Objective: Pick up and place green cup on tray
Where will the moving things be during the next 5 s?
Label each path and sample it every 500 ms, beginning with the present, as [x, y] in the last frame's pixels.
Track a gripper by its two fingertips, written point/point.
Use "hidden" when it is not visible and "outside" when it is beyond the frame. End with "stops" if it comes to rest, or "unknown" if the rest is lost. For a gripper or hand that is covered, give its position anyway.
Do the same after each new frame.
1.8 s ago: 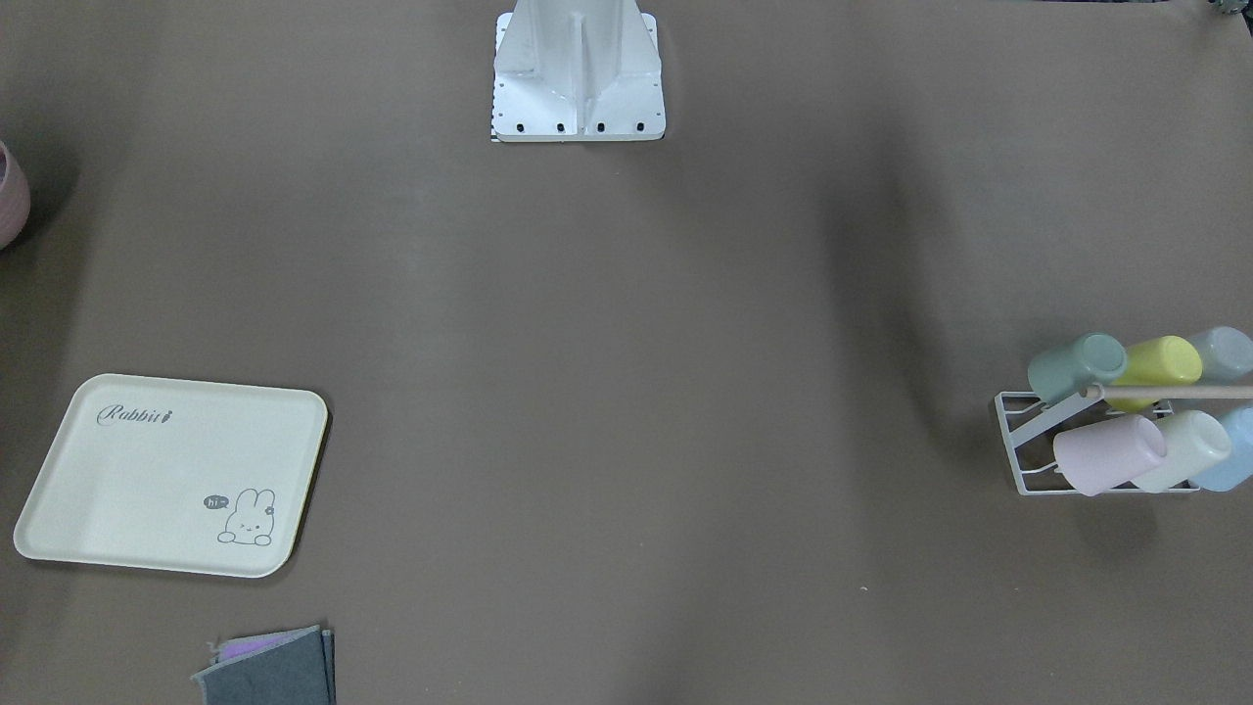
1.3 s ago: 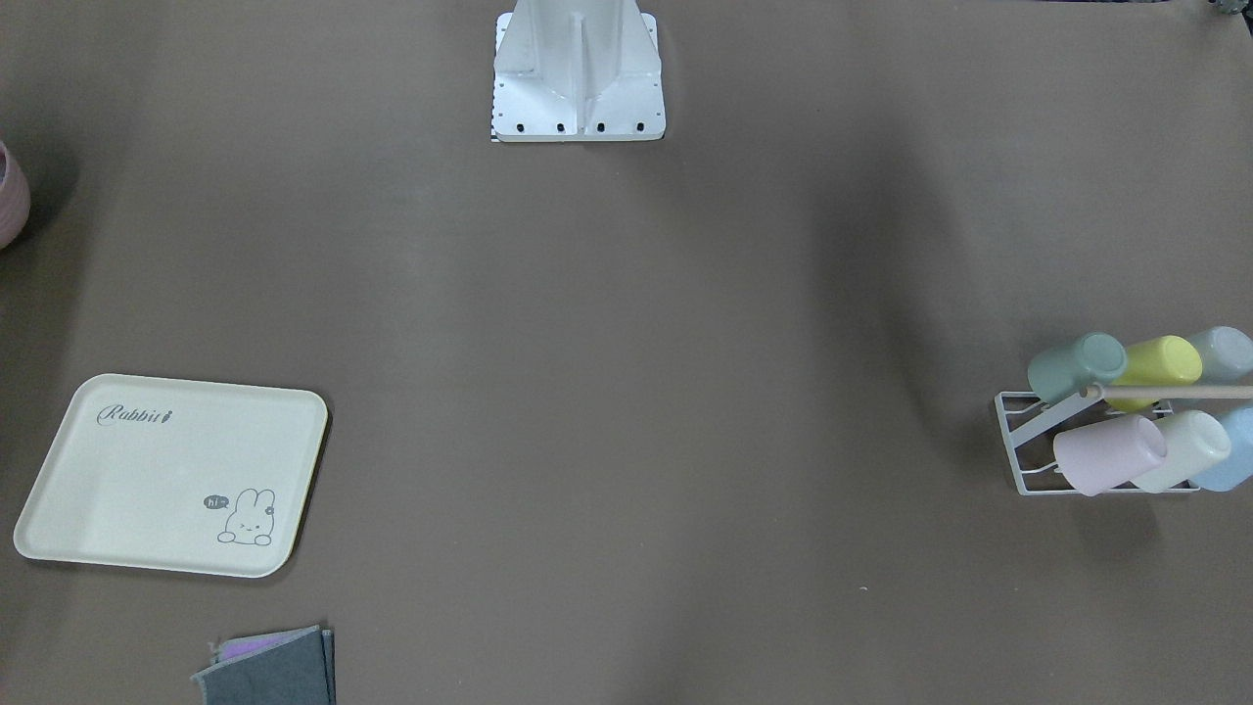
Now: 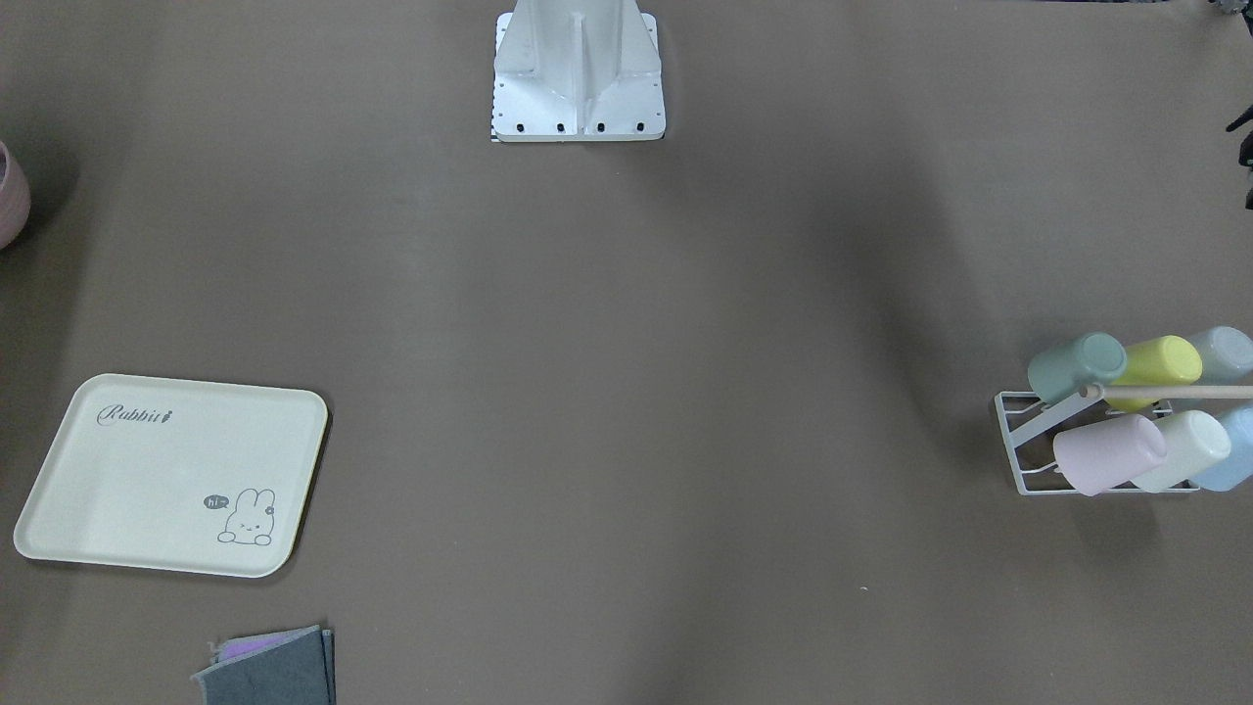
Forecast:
robot's left gripper: outside/[1251, 204] outside/[1201, 229] [1162, 302]/[1152, 259] [1048, 306]/[1095, 264] [1020, 306]/[1077, 265] [1014, 326]/[1073, 285] [1017, 336]/[1075, 295] [1018, 352]/[1077, 314] [1030, 360]/[1093, 327] [1066, 347]/[1131, 316] [1054, 351]/[1119, 321]
robot's right gripper: outside outside outside outside [25, 409]/outside [71, 419]/[8, 421] [87, 427]/[33, 429] [88, 439]/[41, 440] [84, 442]/[53, 443] [79, 440]/[58, 441] [68, 441]/[63, 441]

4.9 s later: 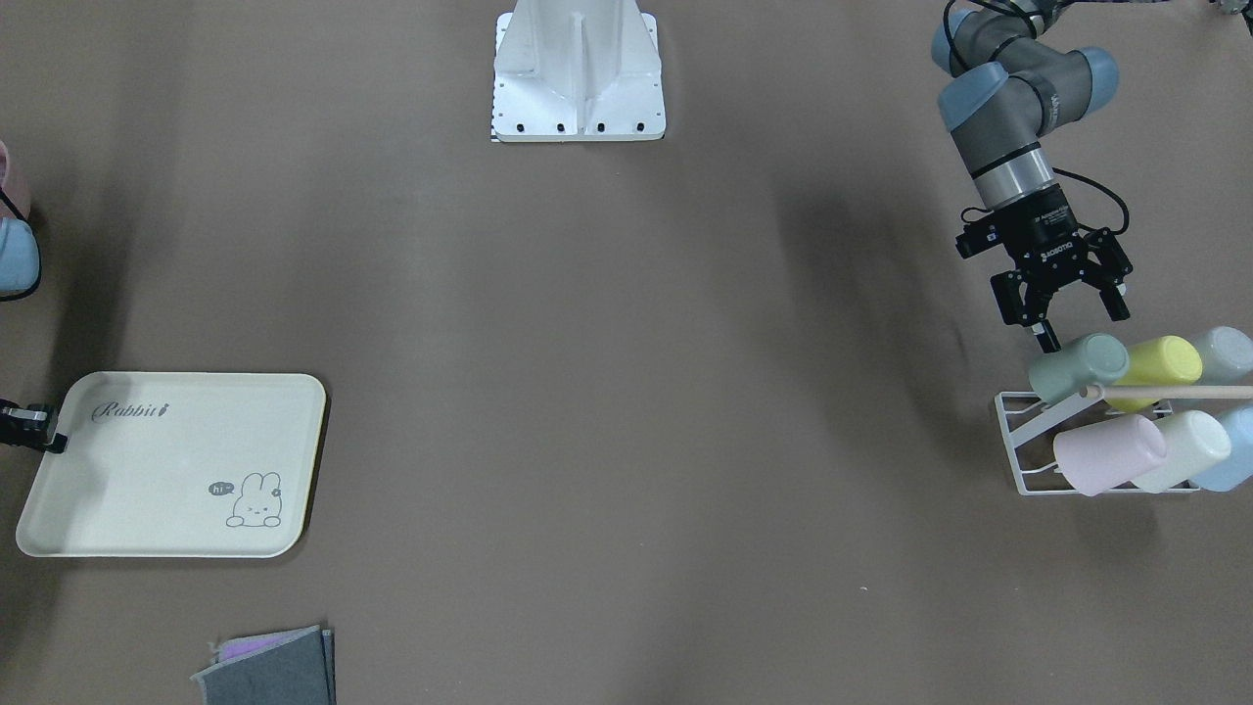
green cup: [1077, 366] [1077, 366] [1077, 366] [1077, 366] [1080, 366] [1082, 367] [1083, 369] [1079, 372] [1081, 371] [1091, 363] [1102, 356]
white rabbit tray: [172, 464] [154, 475] [177, 476] [297, 456] [440, 422] [530, 403] [559, 396] [573, 387] stops
robot's left gripper: [1056, 350]/[1120, 321] [1049, 361]/[1113, 331] [1057, 374]/[1120, 343] [1060, 388]/[1122, 355] [1054, 398]/[1116, 364] [1054, 404]/[1115, 371] [1056, 409]/[1115, 378] [1048, 413]/[1106, 383] [1051, 416]/[1103, 390] [1063, 410]/[1108, 389] [1072, 397]/[1119, 376]
robot's right gripper: [70, 441]/[65, 441] [40, 446]/[35, 446] [2, 451]/outside [155, 434]/[151, 435] [323, 405]/[319, 407] [390, 392]/[386, 394] [431, 386]/[428, 388] [448, 376]/[444, 378] stops

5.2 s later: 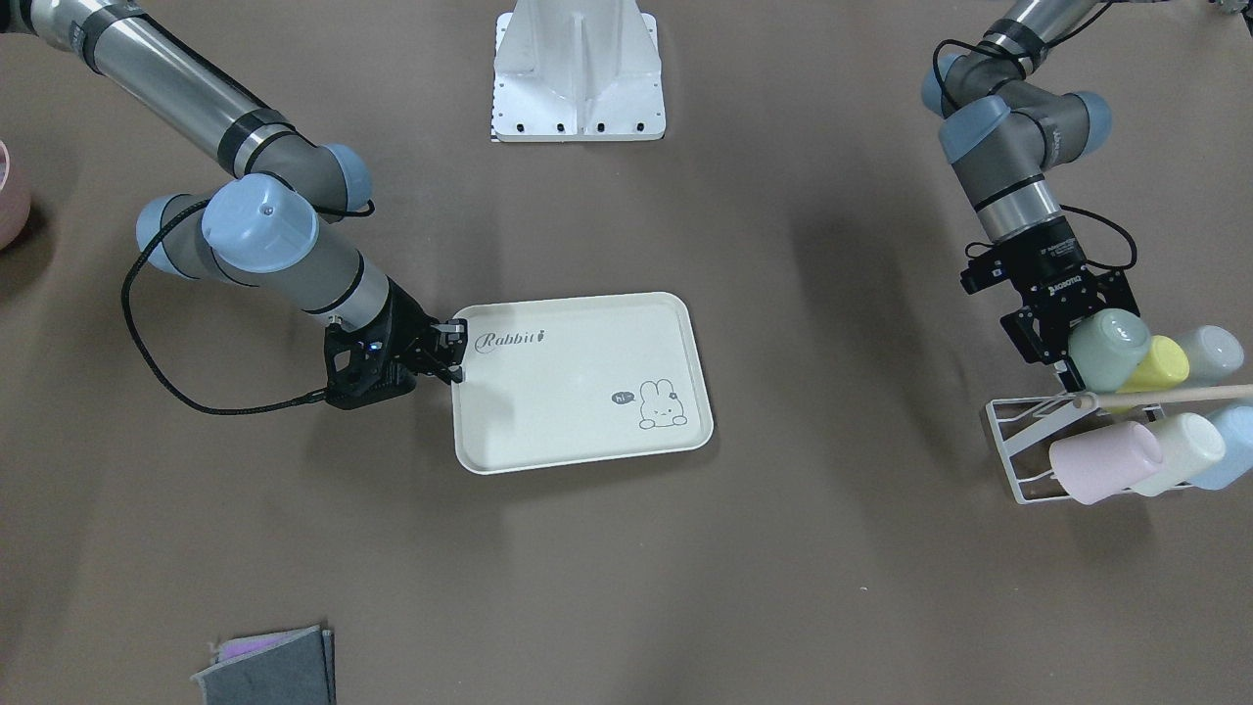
green cup: [1106, 352] [1116, 334] [1126, 315] [1120, 304] [1042, 324] [839, 338] [732, 344] [674, 347] [616, 349] [596, 360] [603, 374]
robot's left gripper: [1080, 389]/[1127, 368] [1110, 363]/[1158, 342] [1132, 328]/[1186, 310] [1101, 340]/[1141, 332] [1037, 355]/[1033, 353] [867, 377]/[835, 367] [698, 384]/[663, 365] [624, 363]/[584, 345] [613, 365]/[567, 349] [612, 385]/[564, 373] [627, 397]/[580, 388]
robot's right gripper: [456, 374]/[452, 375] [460, 372]/[456, 373] [468, 369]/[459, 372] [486, 361]/[435, 374] [457, 374]/[395, 388] [353, 409]/[286, 423] [204, 427]/[124, 451] [76, 436]/outside outside outside outside

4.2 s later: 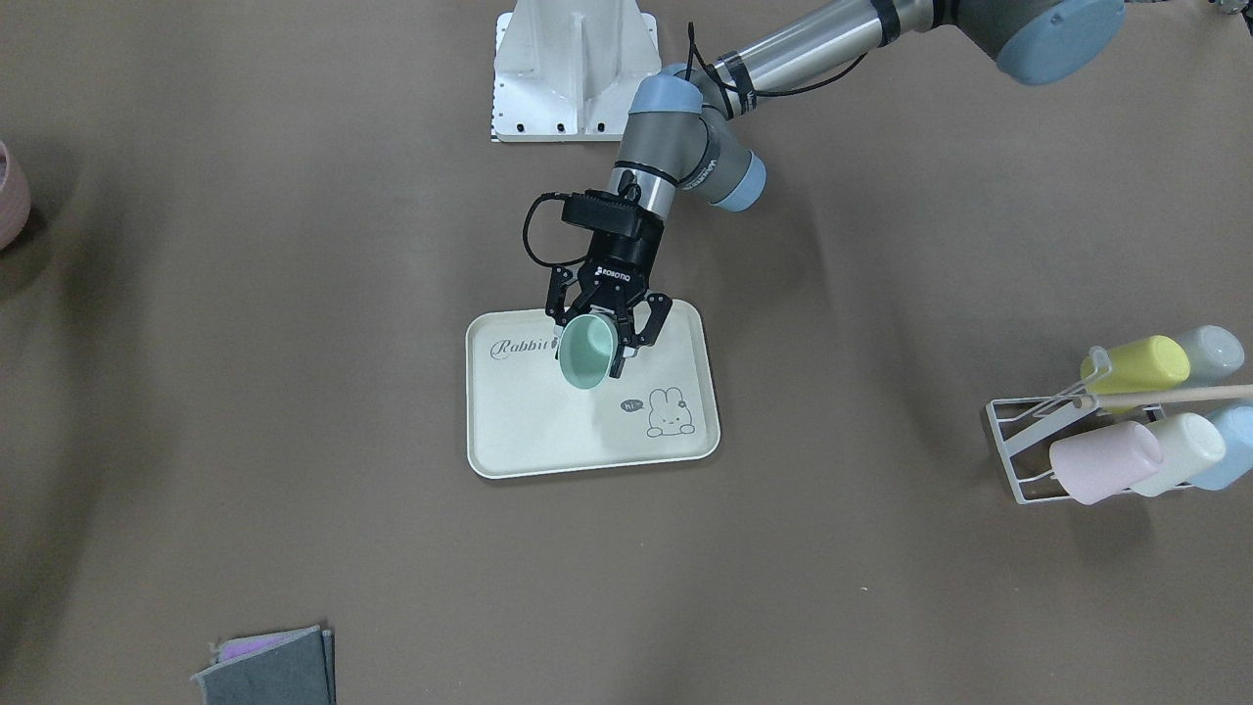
green cup: [591, 351] [600, 367] [604, 375] [604, 375] [605, 376] [602, 372] [599, 368] stops
robot's left gripper: [611, 374]/[564, 359] [619, 391]/[571, 381] [632, 399]/[585, 391] [631, 397]/[586, 389] [629, 395]/[583, 386] [626, 391]/[579, 382] [627, 389]/[576, 379] [629, 387]/[576, 377] [629, 385]/[573, 374] [626, 381]/[569, 370] [622, 376]/[565, 364]

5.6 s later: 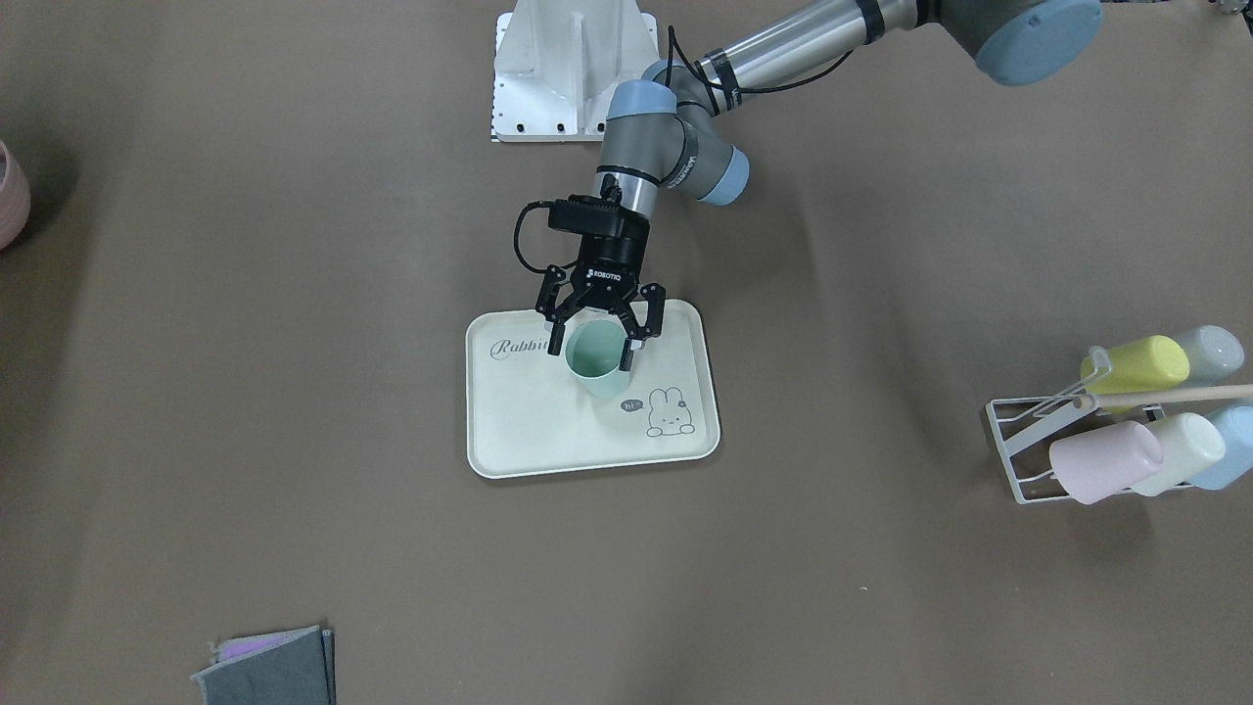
robot's left gripper: [621, 368]/[556, 353] [618, 351]/[551, 335] [632, 313]/[559, 297] [717, 312]/[635, 292] [940, 368]/[839, 340] [1248, 342]/[1147, 325] outside outside outside outside outside

